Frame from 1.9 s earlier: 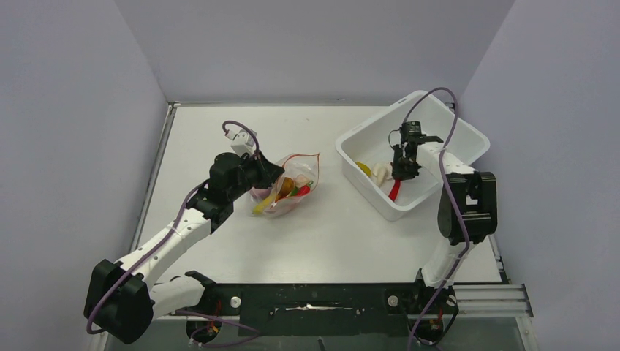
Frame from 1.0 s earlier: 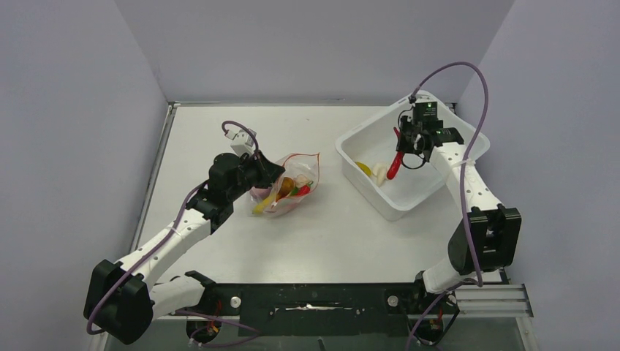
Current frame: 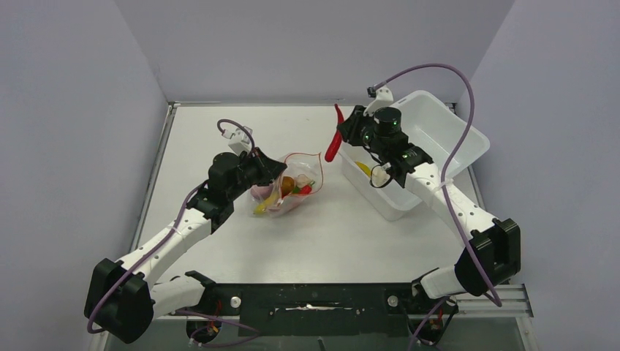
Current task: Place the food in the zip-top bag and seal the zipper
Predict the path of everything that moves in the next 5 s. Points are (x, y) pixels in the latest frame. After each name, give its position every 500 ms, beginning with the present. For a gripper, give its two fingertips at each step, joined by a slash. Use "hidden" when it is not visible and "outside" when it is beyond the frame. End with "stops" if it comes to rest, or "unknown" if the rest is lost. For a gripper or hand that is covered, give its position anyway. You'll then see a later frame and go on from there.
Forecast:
red chili pepper: (336, 135) (313, 150) (304, 165) (303, 182) (304, 185) (297, 188) stops
robot's right gripper: (340, 127)/(343, 127) (314, 140)/(317, 139) (305, 152)/(308, 152) (304, 172)/(306, 172) (304, 177)/(307, 176) (302, 176)/(309, 172) (312, 155)/(321, 151) (365, 131)/(379, 130) (378, 154)/(392, 154) (376, 166)/(389, 167) (379, 167)/(391, 168)

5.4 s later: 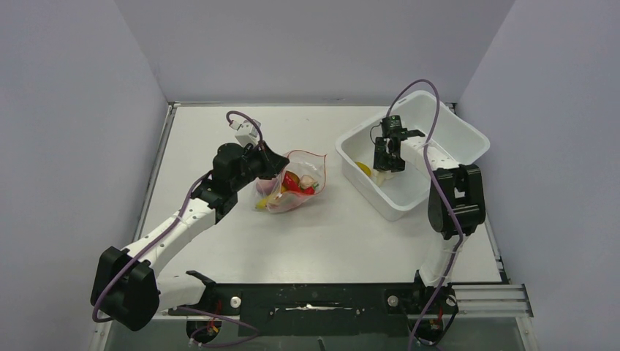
off-white mushroom: (383, 174) (384, 174) (384, 171) (385, 148) (376, 132) (342, 139) (323, 152) (307, 166) (301, 177) (300, 184) (298, 185)
robot's right gripper: (381, 169)/(391, 170) (383, 171)/(387, 171) (384, 168)/(388, 168) (387, 145)/(391, 146) (384, 127)/(388, 128) (344, 143)/(348, 142) (325, 154)/(328, 151) (309, 172)/(311, 168) (305, 179)/(309, 171) (301, 190)/(306, 174) (297, 202)/(300, 182)

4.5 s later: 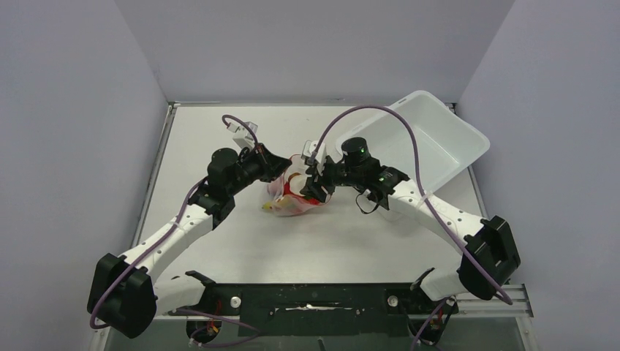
robot's left gripper: (290, 160)/(290, 160) (290, 160)/(290, 160) (289, 161)/(290, 161) (275, 167)/(283, 172) (271, 180)/(279, 188) (275, 175)/(282, 184) (285, 185)/(287, 188) (288, 188)/(288, 188) stops
robot's right gripper: (301, 190)/(305, 174) (297, 202)/(299, 182) (292, 196)/(292, 196) (294, 183)/(294, 183) (299, 179)/(299, 179) (298, 182)/(298, 182) (297, 183)/(297, 183) (298, 187)/(299, 180) (294, 184)/(294, 172) (286, 192)/(285, 184) (287, 189)/(286, 187)

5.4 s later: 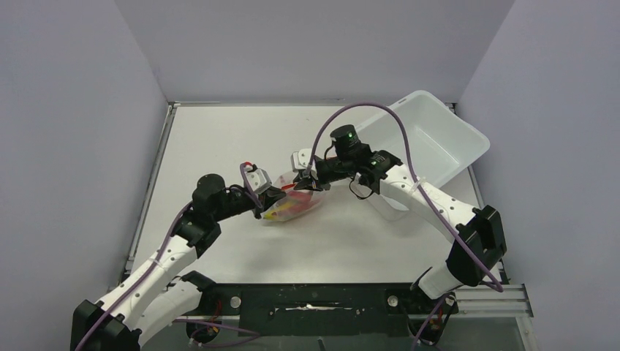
clear zip-top bag with red zipper: (294, 197) (294, 198) (295, 198) (299, 198) (302, 200) (301, 200) (288, 195) (260, 187) (235, 180) (229, 191) (232, 210)
red chili pepper: (298, 201) (296, 203) (295, 206) (295, 206) (296, 207) (295, 207) (284, 202) (256, 193) (226, 185) (221, 194) (230, 212)
off-white mushroom: (312, 197) (313, 198) (314, 200) (317, 202) (322, 205) (323, 207) (310, 205) (280, 201) (252, 193) hidden hidden
robot's left gripper: (286, 192)/(286, 192) (281, 192)/(281, 192) (271, 189)/(271, 189) (262, 186)/(262, 186) (259, 185)/(259, 185) (258, 182)/(258, 182) (242, 176)/(242, 176) (215, 164)/(215, 164) (194, 154)/(194, 154) (191, 163)/(191, 163) (217, 179)/(217, 179)
robot's right gripper: (295, 185)/(294, 183) (304, 182)/(304, 180) (313, 177)/(313, 175) (332, 172)/(332, 170) (351, 173)/(351, 171) (351, 174)/(351, 173) (341, 160)/(350, 144) (339, 148)/(357, 126) (341, 150)/(360, 129) (337, 156)/(352, 136) (287, 181)/(294, 165)

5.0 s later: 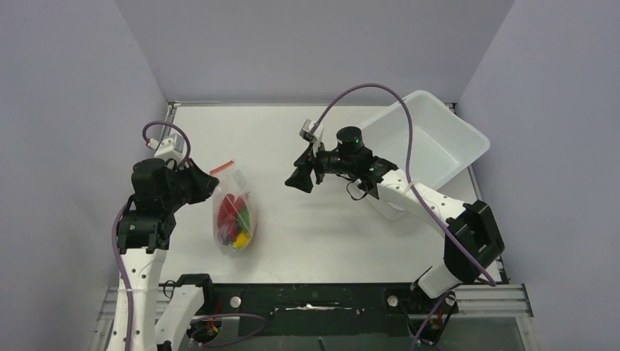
clear zip-top bag with red zipper: (232, 211) (231, 207) (225, 206) (219, 205) (232, 194) (262, 180) (262, 202) stops
red chili pepper: (231, 213) (225, 208) (219, 207) (213, 205) (229, 193) (265, 171) hidden (263, 194) stops
off-white mushroom: hidden hidden hidden hidden hidden (281, 162) (280, 181) (280, 183) stops
robot's left gripper: (217, 179)/(217, 179) (197, 184)/(197, 184) (179, 185)/(179, 185) (178, 186)/(178, 186) (190, 171)/(190, 171) (215, 171)/(218, 169) (217, 162)/(224, 159) (252, 199)/(257, 197) (243, 207)/(249, 205) (234, 166)/(252, 163) (232, 159)/(248, 159)
robot's right gripper: (286, 181)/(294, 165) (274, 171)/(281, 162) (248, 199)/(254, 194) (240, 214)/(245, 210) (265, 198)/(265, 198) (289, 184)/(290, 183) (291, 181)/(298, 176) (295, 203)/(298, 201) (308, 202)/(318, 196) (321, 155)/(347, 145) (345, 148)/(373, 147)

